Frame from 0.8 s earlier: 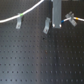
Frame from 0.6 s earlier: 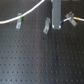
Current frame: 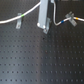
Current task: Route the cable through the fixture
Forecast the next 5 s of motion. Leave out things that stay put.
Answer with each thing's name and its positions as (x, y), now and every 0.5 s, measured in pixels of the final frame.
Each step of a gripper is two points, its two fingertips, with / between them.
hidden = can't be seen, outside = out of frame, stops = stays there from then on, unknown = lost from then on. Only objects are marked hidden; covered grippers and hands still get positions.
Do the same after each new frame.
white cable with colored bands: (43, 13) (43, 15) (43, 16) (42, 17) (42, 17) (42, 18) (42, 18) stops
robot gripper: (53, 3)/(54, 2) (51, 5)/(53, 4) (50, 8)/(51, 7) (48, 9)/(49, 8) (45, 10)/(47, 9) (44, 11)/(46, 10) (44, 11)/(46, 10) (45, 11)/(46, 10) (45, 11)/(46, 10) (42, 13)/(43, 12) (40, 14)/(41, 13)

